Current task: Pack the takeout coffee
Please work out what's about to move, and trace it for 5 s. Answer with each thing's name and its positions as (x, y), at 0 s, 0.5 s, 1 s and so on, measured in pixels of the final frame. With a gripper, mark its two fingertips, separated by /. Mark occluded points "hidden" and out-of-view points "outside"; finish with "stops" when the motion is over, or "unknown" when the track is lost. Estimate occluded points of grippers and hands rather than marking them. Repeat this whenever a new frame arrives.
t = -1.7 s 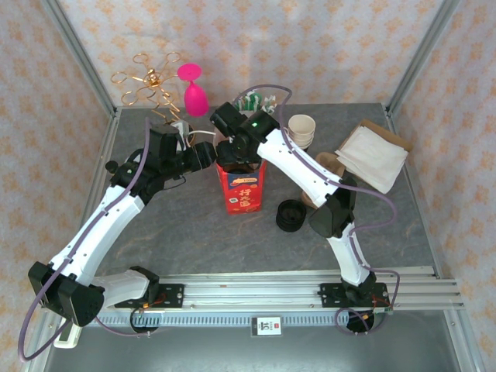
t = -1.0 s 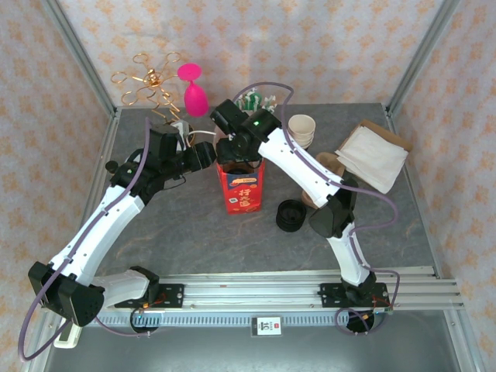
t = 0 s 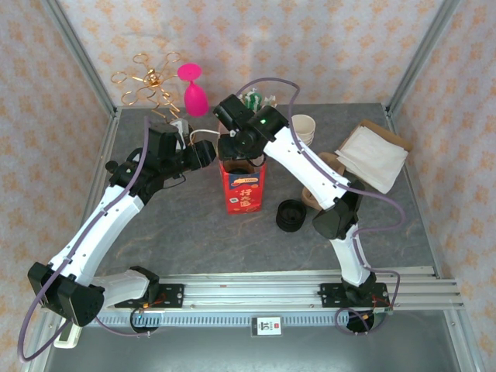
robot's right gripper: (226, 154)/(241, 153) (226, 153)/(240, 151) (227, 160)/(239, 159) (234, 170)/(244, 168) (239, 169)/(248, 167) (237, 162)/(245, 161) (233, 166)/(240, 165) (236, 173)/(242, 172) (236, 166)/(242, 165) (234, 161)/(241, 159) (236, 174)/(242, 173)

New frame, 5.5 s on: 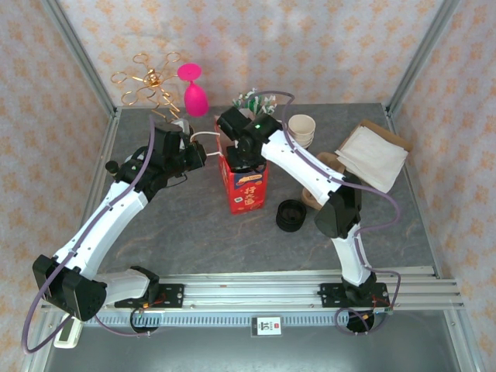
brown wrapped straw: (267, 111) (267, 111) (267, 111) (267, 111) hidden hidden (267, 111) (267, 111) (267, 111) (268, 106) (266, 96)
robot's left gripper: (201, 152)/(202, 151) (200, 153)/(202, 152) (198, 152)/(204, 150) (195, 145)/(202, 143) (180, 131)/(189, 128) (169, 141)/(179, 137) (168, 143)/(178, 139) (168, 143)/(178, 138) (168, 143)/(178, 138) stops
robot's right gripper: (239, 166)/(245, 165) (236, 161)/(244, 160) (234, 157)/(242, 156) (232, 145)/(241, 144) (266, 92)/(277, 95) (277, 95)/(287, 100) (273, 101)/(280, 104) (272, 103)/(276, 105) (273, 99)/(273, 99) (278, 84)/(278, 84) (294, 64)/(294, 64)

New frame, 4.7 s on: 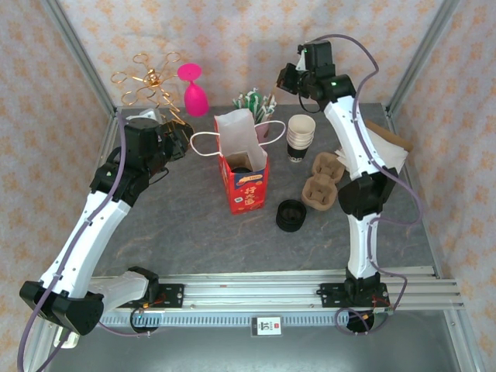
brown wrapped straw: (268, 104) (264, 91) (251, 120) (236, 164) stops
robot's left gripper: (171, 140)/(181, 136) (169, 143)/(179, 138) (165, 152)/(175, 147) (165, 153)/(175, 148) (172, 162)/(183, 158) (175, 161)/(186, 157) (179, 161)/(190, 157) (181, 159)/(193, 156) (196, 157)/(208, 155) (201, 154)/(214, 153) (202, 154)/(215, 152)
robot's right gripper: (280, 79)/(280, 79) (299, 55)/(299, 55) (264, 95)/(264, 95) (260, 94)/(277, 95) (351, 142)/(370, 160) (358, 162)/(365, 185) (375, 160)/(378, 179) (374, 162)/(377, 178) (360, 144)/(372, 157) (354, 165)/(366, 171) (356, 166)/(367, 171)

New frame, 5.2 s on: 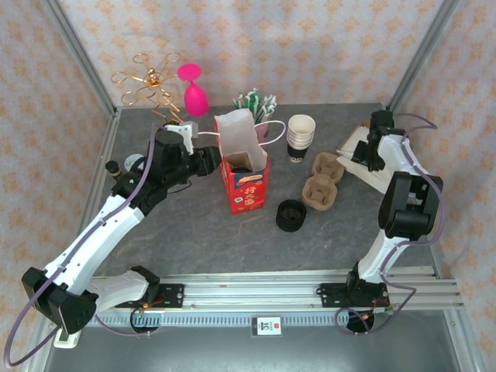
white napkin: (372, 157) (372, 156) (367, 139) (359, 101) (330, 108) (301, 115) (295, 113) (280, 110) (259, 107) (238, 104) (245, 126)
robot's left gripper: (205, 153)/(218, 151) (210, 152)/(223, 150) (199, 140)/(215, 138) (215, 127)/(237, 131) (244, 99)/(270, 124) (279, 98)/(296, 133) (289, 101)/(302, 124) (292, 103)/(295, 106) (269, 94)/(269, 94) (235, 98)/(235, 98) (240, 115)/(240, 115)
robot's right gripper: (358, 161)/(369, 165) (359, 163)/(364, 165) (365, 141)/(365, 141) (359, 100)/(359, 100) (349, 82)/(349, 82) (309, 96)/(309, 96) (301, 97)/(301, 97) (303, 99)/(303, 99) (307, 88)/(312, 88) (305, 97)/(311, 99) (306, 100)/(311, 102)

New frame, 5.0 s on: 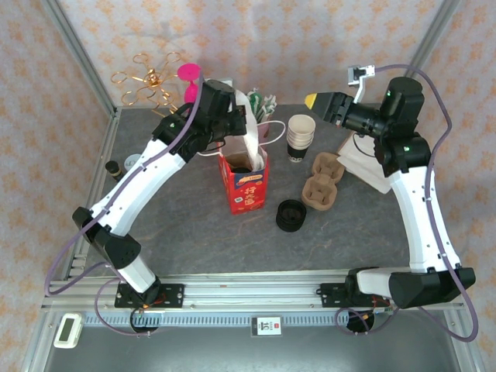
white napkin: (245, 126) (243, 145) (246, 153) (244, 149) (246, 159) stops
robot's left gripper: (239, 116)/(240, 116) (240, 130)/(241, 130) (239, 140)/(247, 141) (235, 123)/(245, 123) (237, 141)/(241, 141) (241, 117)/(247, 117) (252, 125)/(261, 126) (258, 131)/(267, 134) (253, 129)/(264, 133) stops
robot's right gripper: (306, 100)/(311, 102) (306, 99)/(311, 102) (306, 99)/(312, 101) (315, 99)/(322, 104) (319, 103)/(327, 109) (336, 104)/(346, 114) (361, 162)/(370, 182) (356, 163)/(358, 181) (346, 157)/(346, 172) (347, 158)/(346, 170) (352, 162)/(352, 166)

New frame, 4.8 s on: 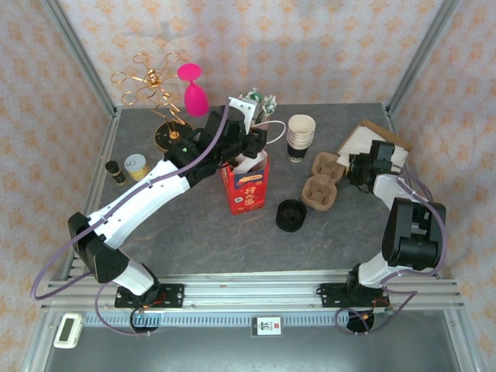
white napkin: (372, 160) (372, 158) (377, 156) (368, 122) (333, 101) (320, 107) (310, 110) (302, 109) (293, 110) (272, 124) (275, 125)
robot's left gripper: (250, 128)/(262, 131) (250, 128)/(262, 131) (250, 126)/(262, 130) (244, 116)/(263, 128) (282, 107)/(300, 133) (295, 89)/(314, 120) (288, 86)/(304, 108) (293, 98)/(293, 98) (263, 93)/(263, 93) (259, 96)/(259, 96) (273, 94)/(274, 95)
robot's right gripper: (350, 160)/(349, 168) (354, 161)/(354, 161) (366, 147)/(366, 147) (372, 109)/(372, 109) (346, 90)/(346, 90) (334, 97)/(334, 97) (320, 103)/(320, 103) (316, 102)/(318, 105) (338, 73)/(351, 76) (280, 131)/(292, 122) (260, 144)/(281, 117)

